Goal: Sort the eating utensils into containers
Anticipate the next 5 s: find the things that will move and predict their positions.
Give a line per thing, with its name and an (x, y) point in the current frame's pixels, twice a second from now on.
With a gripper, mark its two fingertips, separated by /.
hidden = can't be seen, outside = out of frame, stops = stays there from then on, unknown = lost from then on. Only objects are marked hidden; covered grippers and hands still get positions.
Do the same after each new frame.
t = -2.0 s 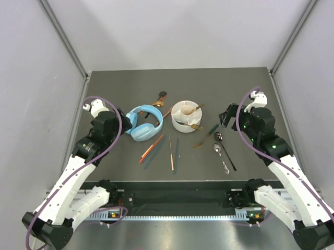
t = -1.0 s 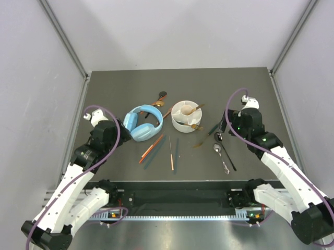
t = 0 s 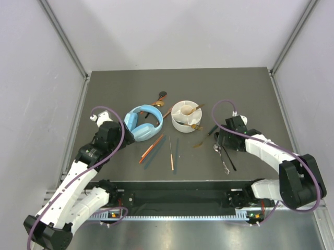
glossy black spoon: (226, 151) (229, 151) (224, 150) (223, 151) (226, 153) (225, 152) (223, 150) (222, 147) (226, 144) (230, 140) (229, 131)
ornate silver spoon: (221, 158) (221, 158) (220, 159) (220, 159) (221, 159) (221, 159) (221, 159) (220, 159) (217, 160) (214, 162) (213, 162)
robot's right gripper: (221, 144)/(236, 148) (224, 143)/(233, 145) (225, 140)/(225, 140) (227, 143)/(227, 143) (228, 143)/(228, 143) (223, 143)/(230, 145) (225, 146)/(228, 147) (222, 143)/(223, 143) (228, 144)/(228, 144) (232, 134)/(232, 134) (236, 117)/(236, 117)

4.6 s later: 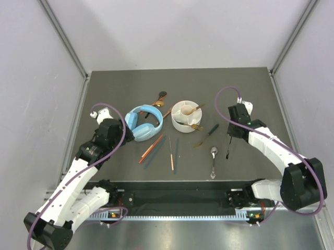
glossy black spoon: (231, 139) (228, 127) (224, 114) (214, 94) (203, 83) (196, 86) (193, 91) (192, 93) (193, 92) (193, 90) (195, 89)
robot's left gripper: (117, 139)/(132, 132) (120, 139)/(135, 133) (122, 138)/(136, 132) (122, 137)/(137, 132) (122, 138)/(137, 132) (122, 139)/(137, 133) (122, 140)/(136, 134) (122, 141)/(136, 135) (122, 141)/(137, 135) (123, 142)/(138, 137) (124, 143)/(139, 137)
robot's right gripper: (233, 132)/(234, 132) (233, 116)/(234, 116) (226, 107)/(226, 107) (214, 89)/(214, 89) (203, 79)/(203, 79) (195, 83)/(195, 83) (190, 91)/(191, 91) (192, 91)/(192, 91) (193, 88)/(193, 88) (194, 85)/(194, 85) (195, 84)/(195, 84)

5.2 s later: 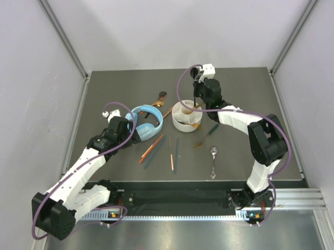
glossy black spoon: (195, 87) (198, 85) (200, 85) (200, 84) (199, 82) (198, 84) (197, 89) (196, 96) (196, 102) (200, 106) (201, 108)
gold fork with dark handle: (191, 124) (190, 125) (189, 125) (189, 125) (189, 125) (189, 125) (184, 124) (179, 123) (175, 120) (172, 117) (171, 114)
robot's right gripper: (195, 83)/(195, 83) (199, 78)/(199, 78) (200, 82)/(200, 82) (200, 82)/(200, 82) (199, 78)/(199, 78) (197, 80)/(198, 80) (196, 88)/(196, 87) (194, 92)/(195, 92) (194, 103)/(196, 103) (196, 98)/(203, 97) (209, 121)/(217, 121)

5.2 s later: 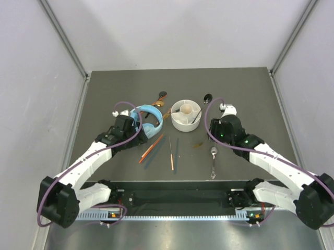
black spoon: (155, 104) (155, 104) (155, 104) (155, 104) (155, 104) (155, 104) (154, 104) (155, 101) (154, 94) (154, 87) (169, 69)
robot's left gripper: (134, 144)/(147, 139) (129, 105)/(145, 101) (136, 81)/(150, 79) (146, 90)/(159, 89) (151, 95)/(163, 95) (152, 97)/(163, 98) (157, 97)/(157, 97) (156, 97)/(156, 97) (150, 71)/(150, 71) (153, 80)/(153, 80) (166, 60)/(166, 60)
robot's right gripper: (208, 133)/(217, 132) (211, 125)/(221, 125) (212, 128)/(222, 129) (212, 133)/(221, 133) (210, 135)/(220, 136) stops

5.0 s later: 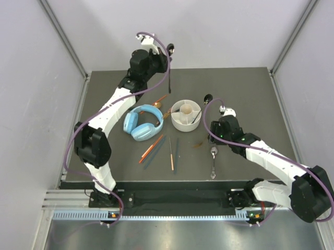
black spoon: (170, 67) (199, 83) (199, 99) (198, 104) (198, 105) (199, 107) stops
robot's left gripper: (170, 58)/(170, 58) (201, 74)/(201, 74) (203, 91)/(203, 91) (201, 100)/(201, 100) (197, 97)/(200, 99) (179, 88)/(189, 90) (144, 69)/(155, 69) (149, 95)/(159, 95) (151, 104)/(161, 105) (156, 107)/(156, 107) (154, 102)/(154, 102)
robot's right gripper: (209, 137)/(218, 137) (216, 136)/(225, 137) (217, 136)/(226, 137) (217, 135)/(226, 137) (217, 135)/(226, 136) (217, 135)/(225, 136) (216, 136)/(224, 137) (215, 137)/(223, 139) stops

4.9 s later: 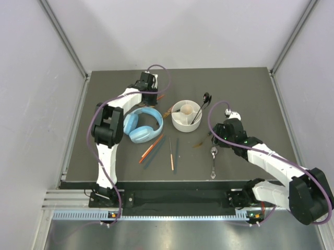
light blue headphones: (143, 126) (143, 126) (142, 130) (142, 131) stops
robot's left gripper: (155, 105)/(155, 105) (137, 87)/(146, 87) (138, 111)/(145, 110) (133, 113)/(142, 112) (128, 100)/(139, 100) (124, 103)/(135, 106) (125, 101)/(135, 105) (126, 102)/(136, 106) (127, 101)/(137, 105) (133, 98)/(142, 103) (136, 103)/(145, 107)

